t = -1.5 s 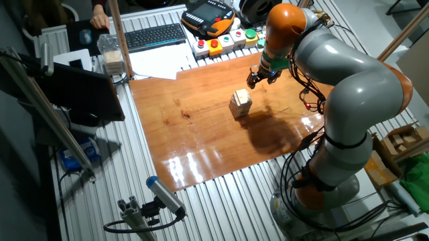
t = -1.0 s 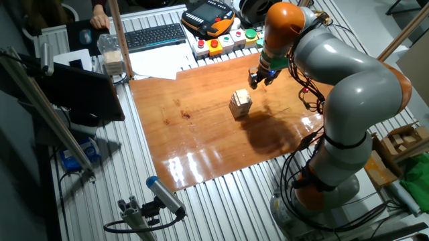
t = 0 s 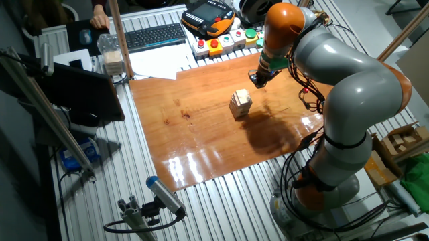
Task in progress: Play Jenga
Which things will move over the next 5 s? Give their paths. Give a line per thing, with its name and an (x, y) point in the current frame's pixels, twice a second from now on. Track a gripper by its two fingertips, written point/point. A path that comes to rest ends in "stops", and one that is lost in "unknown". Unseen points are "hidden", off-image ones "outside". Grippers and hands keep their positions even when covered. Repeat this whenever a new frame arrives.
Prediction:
robot gripper: (259, 88)/(261, 87) (257, 87)/(259, 87) (255, 87)/(257, 86) (249, 84)/(252, 84) (246, 83)/(249, 82) (244, 82)/(247, 82) (242, 83)/(245, 82) (239, 85)/(242, 84) stops

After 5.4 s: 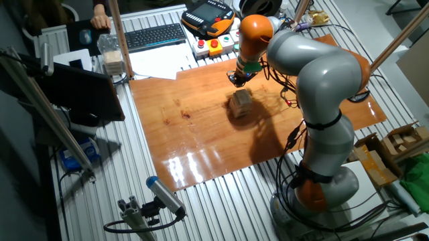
robot gripper: (237, 87)/(239, 86) (237, 87)/(239, 86) (236, 86)/(239, 86) (235, 87)/(238, 86) (234, 87)/(238, 86) (232, 88)/(238, 86) (228, 90)/(239, 88) (228, 91)/(238, 89) stops

